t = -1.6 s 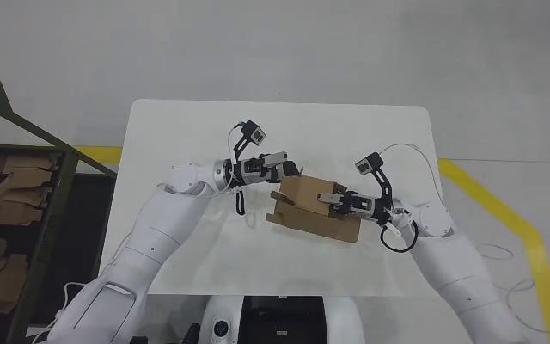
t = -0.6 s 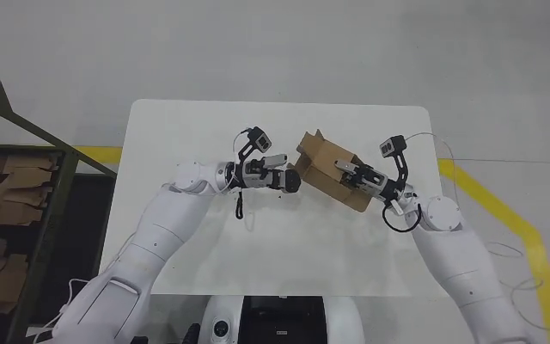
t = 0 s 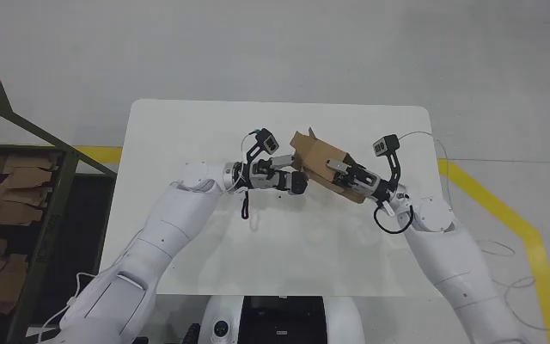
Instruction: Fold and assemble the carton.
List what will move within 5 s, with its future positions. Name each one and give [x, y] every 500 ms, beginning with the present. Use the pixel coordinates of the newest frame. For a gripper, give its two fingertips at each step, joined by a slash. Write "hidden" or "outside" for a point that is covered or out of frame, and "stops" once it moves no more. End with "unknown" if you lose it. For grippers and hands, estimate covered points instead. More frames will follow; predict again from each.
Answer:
brown cardboard carton: [328, 167] [333, 170] [337, 173] [341, 176] [337, 182] [332, 188] [328, 190] [332, 185] [345, 173] [339, 171] [329, 180]
robot's left gripper: [306, 184]/[291, 158] [304, 181]/[290, 155] [294, 175]/[276, 149] [289, 172]/[270, 146] [298, 176]/[280, 151] [305, 182]/[288, 155] [306, 182]/[289, 155] [306, 182]/[288, 155] [303, 181]/[283, 154] [304, 182]/[284, 155] [300, 178]/[280, 152]
robot's right gripper: [327, 161]/[327, 161] [325, 165]/[325, 165] [341, 159]/[341, 159] [349, 171]/[349, 171] [341, 183]/[340, 183] [334, 186]/[333, 186] [331, 189]/[330, 189] [330, 186]/[330, 186] [349, 168]/[348, 168] [342, 166]/[342, 166] [333, 178]/[332, 178]

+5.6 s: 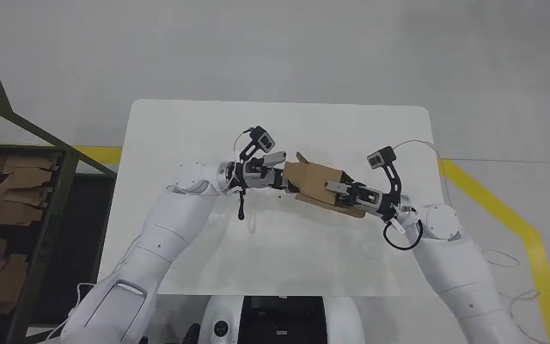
brown cardboard carton: [321, 187] [325, 190] [314, 206] [314, 202] [317, 194] [316, 192] [327, 187] [327, 190] [326, 190] [330, 189] [333, 187]
robot's left gripper: [303, 182]/[283, 155] [291, 170]/[269, 144] [281, 160]/[258, 136] [292, 171]/[273, 145] [292, 176]/[271, 148] [297, 178]/[277, 150] [291, 176]/[279, 151] [292, 182]/[294, 166] [289, 183]/[298, 170] [290, 186]/[300, 172] [292, 187]/[302, 173]
robot's right gripper: [325, 184]/[325, 184] [327, 188]/[327, 188] [318, 209]/[318, 209] [316, 199]/[316, 199] [318, 192]/[318, 192] [317, 190]/[317, 191] [332, 181]/[332, 182] [329, 187]/[329, 187] [328, 186]/[328, 186] [332, 186]/[332, 186] [334, 182]/[334, 182]

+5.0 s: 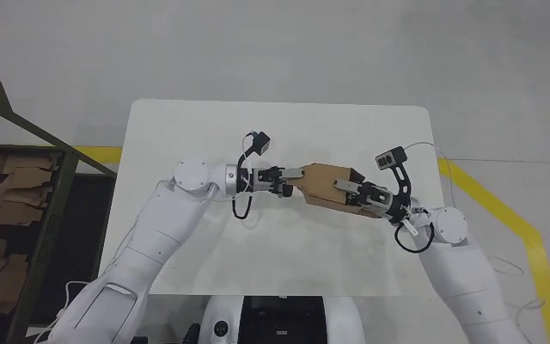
robot's left gripper: [292, 187]/[302, 173] [293, 185]/[301, 171] [297, 192]/[305, 179] [301, 194]/[310, 181] [302, 195]/[312, 183] [297, 188]/[304, 175] [285, 165]/[290, 169] [288, 154]/[298, 195] [291, 154]/[300, 200] [288, 154]/[297, 204] [304, 164]/[307, 218]

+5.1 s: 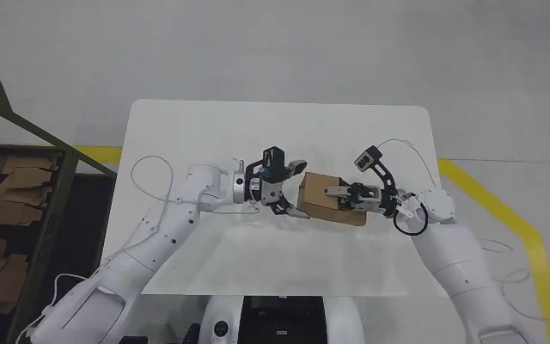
brown cardboard carton: [329, 199] [327, 201] [326, 204] [324, 206] [323, 205] [321, 203] [317, 195] [310, 184] [315, 196] [318, 200] [323, 206]
robot's left gripper: [306, 164]/[308, 219] [308, 171]/[307, 226] [309, 174]/[306, 227] [313, 186]/[312, 219] [314, 186]/[313, 218] [311, 185]/[311, 213] [299, 177]/[300, 205] [293, 168]/[296, 196] [301, 179]/[303, 209] [302, 182]/[304, 211] [309, 187]/[309, 218]
robot's right gripper: [325, 190]/[325, 191] [317, 197]/[317, 197] [316, 197]/[315, 198] [315, 198]/[315, 198] [318, 195]/[314, 199] [325, 191]/[319, 196] [344, 184]/[338, 188] [333, 209]/[329, 212] [327, 200]/[324, 203] [344, 179]/[340, 184] [336, 177]/[332, 183]

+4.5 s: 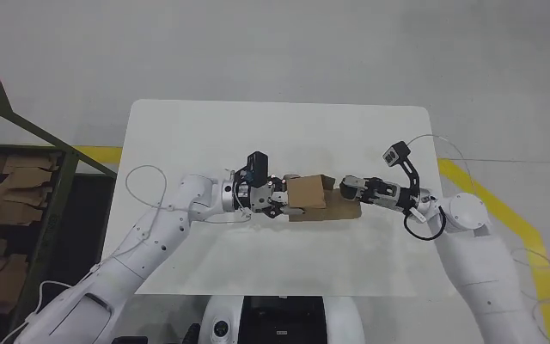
robot's right gripper: [344, 179]/[340, 184] [336, 177]/[332, 183] [328, 187]/[324, 192] [372, 175]/[367, 181] [355, 192]/[349, 199] [344, 195]/[337, 202] [338, 198]/[333, 204] [336, 197]/[332, 202] [334, 196]/[332, 200] [331, 196]/[330, 199] [329, 197]/[328, 200]

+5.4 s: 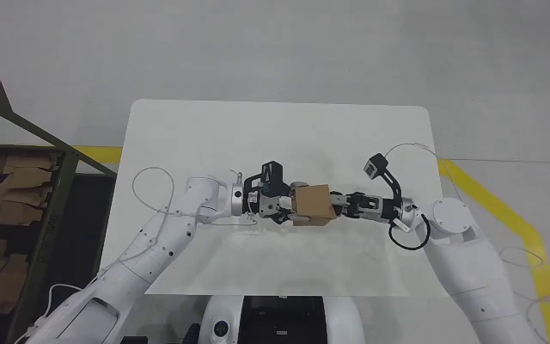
brown cardboard carton: [315, 206] [312, 200] [310, 193] [309, 193] [308, 193] [307, 193] [307, 193] [307, 193] [307, 193] [308, 197] [308, 199]
robot's left gripper: [309, 188]/[310, 219] [303, 183]/[306, 213] [300, 177]/[303, 206] [300, 177]/[304, 206] [301, 177]/[305, 206] [302, 179]/[306, 208] [301, 178]/[305, 207] [300, 178]/[304, 206] [300, 177]/[304, 206] [302, 182]/[305, 212] [304, 184]/[307, 214]
robot's right gripper: [326, 198]/[325, 201] [334, 195]/[332, 200] [335, 200]/[333, 203] [332, 200]/[330, 202] [327, 199]/[326, 200] [324, 197]/[324, 197] [327, 195]/[326, 198] [327, 196]/[327, 197] [325, 195]/[324, 196] [328, 186]/[327, 186] [321, 189]/[321, 189]

